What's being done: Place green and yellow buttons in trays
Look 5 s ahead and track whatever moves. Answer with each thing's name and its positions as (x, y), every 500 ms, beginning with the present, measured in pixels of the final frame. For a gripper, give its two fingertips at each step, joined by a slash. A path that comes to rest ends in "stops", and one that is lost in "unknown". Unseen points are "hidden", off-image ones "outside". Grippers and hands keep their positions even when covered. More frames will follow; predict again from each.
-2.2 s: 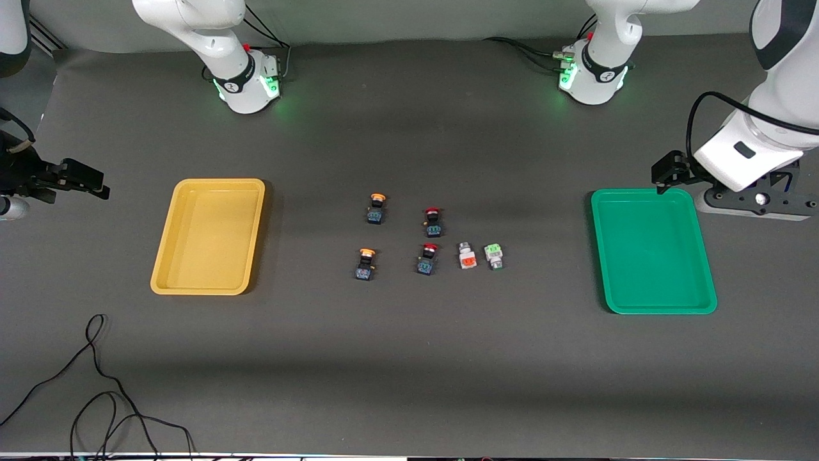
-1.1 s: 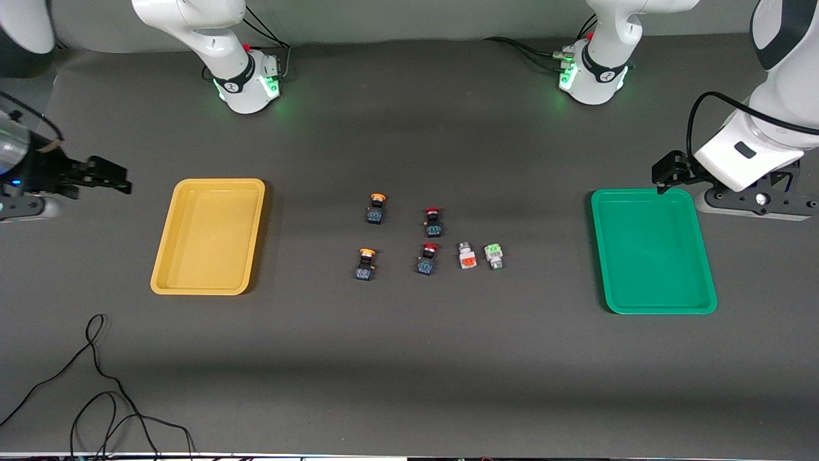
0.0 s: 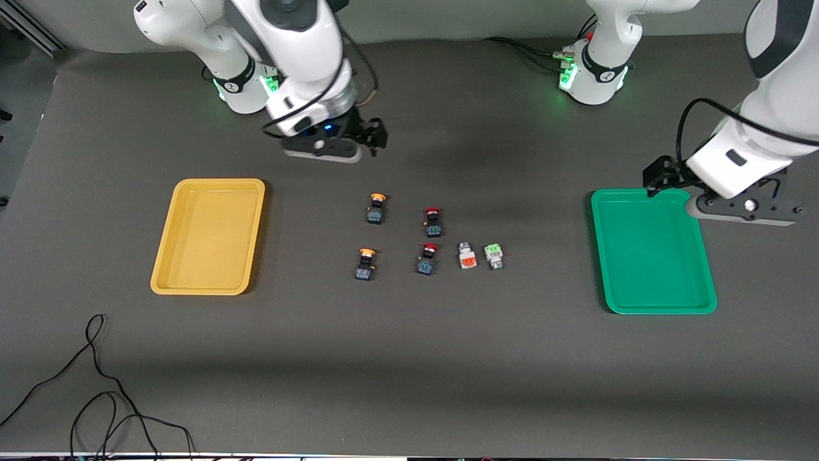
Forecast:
yellow-capped black button: (376, 209) (376, 209) (376, 209) (376, 209) (378, 209) (380, 209) hidden hidden (141, 236) (171, 243) (188, 247)
green and white button: (494, 256) (494, 256) (494, 256) hidden hidden hidden (581, 238) (616, 243) (668, 251) stops
robot's left gripper: (649, 193)/(702, 198) (574, 236)/(617, 240) (521, 261)/(557, 262) (493, 264)/(528, 262) (479, 259)/(511, 257) (492, 260)/(507, 258) (541, 247)/(559, 247) (638, 248)/(657, 252) (665, 253)/(682, 258) (656, 248)/(672, 252) (656, 248)/(680, 254)
robot's right gripper: (331, 147)/(374, 152) (346, 161)/(385, 165) (351, 189)/(384, 194) (356, 215)/(386, 219) (366, 222)/(384, 225) (369, 223)/(382, 225) (339, 217)/(355, 218) (231, 251)/(248, 247) (142, 256)/(158, 252) (179, 258)/(192, 255) (172, 265)/(198, 259)

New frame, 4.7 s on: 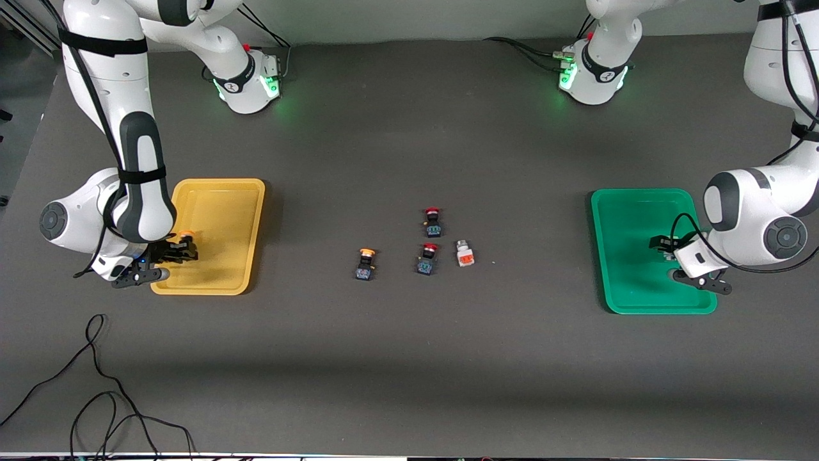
yellow-capped black button: (365, 264) (365, 264) (365, 264) (365, 264) (365, 264) hidden (372, 264) (374, 263) (342, 248) (247, 243) (209, 241)
orange and white button: (465, 252) (465, 252) (465, 252) (465, 252) (465, 252) hidden hidden hidden (608, 234) (644, 248) (640, 252)
robot's left gripper: (658, 249)/(674, 253) (654, 247)/(687, 255) (645, 237)/(683, 250) (550, 241)/(590, 246) (468, 259)/(504, 259) (446, 263)/(479, 261) (453, 259)/(484, 256) (471, 260)/(485, 258) (579, 243)/(597, 243) (660, 253)/(676, 257) (633, 255)/(647, 259)
robot's right gripper: (181, 260)/(195, 256) (167, 269)/(197, 260) (157, 265)/(195, 256) (276, 250)/(316, 249) (333, 252)/(370, 256) (347, 267)/(380, 273) (350, 272)/(379, 276) (355, 276)/(370, 278) (335, 263)/(351, 264) (238, 258)/(254, 255) (206, 255)/(221, 252)

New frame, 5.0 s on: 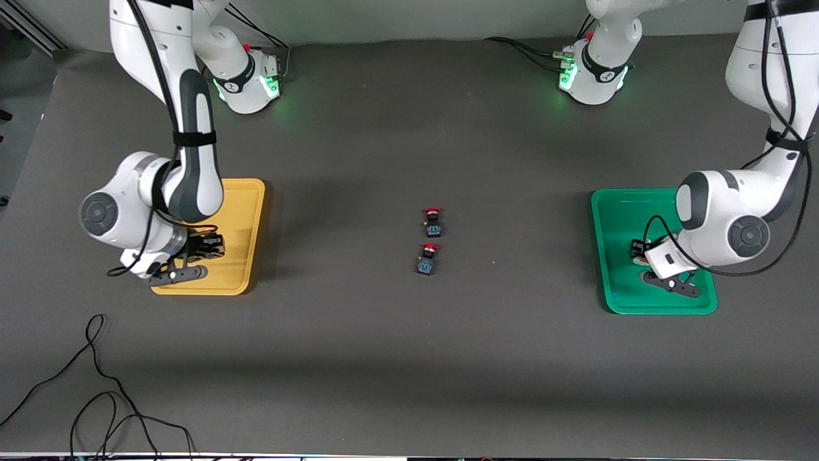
yellow-capped black button: (209, 241) (222, 243) (229, 245) stops
robot's left gripper: (633, 255)/(647, 259) (642, 241)/(675, 251) (695, 179)/(750, 190) (707, 180)/(764, 189) (697, 179)/(755, 188) (684, 178)/(741, 187) (673, 175)/(730, 184) (680, 176)/(736, 184) stops
robot's right gripper: (206, 255)/(221, 252) (217, 254)/(233, 251) (209, 260)/(241, 252) (193, 245)/(232, 237) (160, 221)/(207, 211) (139, 218)/(188, 208) (105, 216)/(153, 205) (86, 203)/(133, 192) (72, 194)/(121, 186) (56, 193)/(105, 188) (60, 192)/(109, 189)

